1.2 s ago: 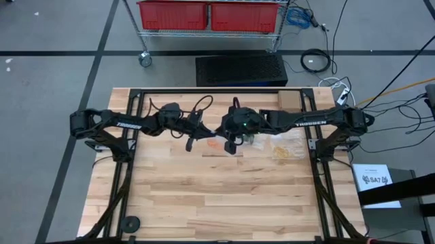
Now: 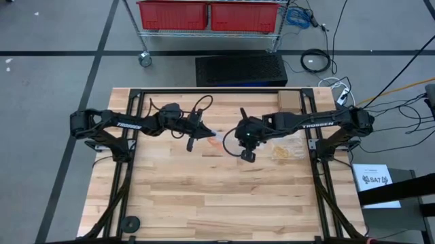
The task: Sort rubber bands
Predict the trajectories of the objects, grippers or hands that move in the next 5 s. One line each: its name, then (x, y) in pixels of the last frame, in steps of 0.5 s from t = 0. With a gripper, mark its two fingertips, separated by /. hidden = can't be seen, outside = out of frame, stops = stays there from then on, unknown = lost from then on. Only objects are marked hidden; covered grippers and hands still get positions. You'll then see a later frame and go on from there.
clear bag of orange rubber bands: (220, 141) (218, 141) (213, 142) (207, 140) (201, 138) (196, 137) (193, 140) (191, 143) (188, 146) stops
clear bag of black rubber bands: (251, 136) (251, 136) (251, 136) (251, 135) (252, 134) (252, 133) (246, 137) (239, 141) (233, 144) stops
robot's left gripper: (216, 134)/(216, 134) (213, 134)/(213, 135) (200, 125)/(201, 128) (204, 134)/(205, 138) (200, 147)/(200, 147) (187, 144)/(187, 144) (194, 136)/(194, 136) (192, 148)/(193, 148) (187, 148)/(187, 148) stops
robot's right gripper: (240, 145)/(240, 145) (248, 146)/(248, 144) (246, 140)/(248, 133) (246, 140)/(246, 139) (244, 139)/(244, 139) (245, 137)/(245, 137) (248, 128)/(248, 128) (235, 148)/(235, 148) (227, 147)/(227, 147) (226, 138)/(226, 138) (258, 136)/(258, 136)

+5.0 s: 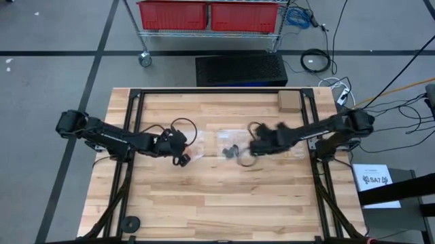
clear bag of yellow rubber bands: (287, 144) (283, 146) (276, 148) stops
robot's left gripper: (187, 145)/(187, 145) (188, 149)/(188, 149) (187, 149)/(187, 149) (188, 139)/(188, 139) (176, 129)/(177, 129) (167, 130)/(167, 130) stops
robot's right gripper: (258, 136)/(258, 136) (281, 152)/(281, 152) (271, 152)/(271, 152) (256, 146)/(256, 146) (262, 135)/(262, 135) (272, 135)/(272, 135) stops

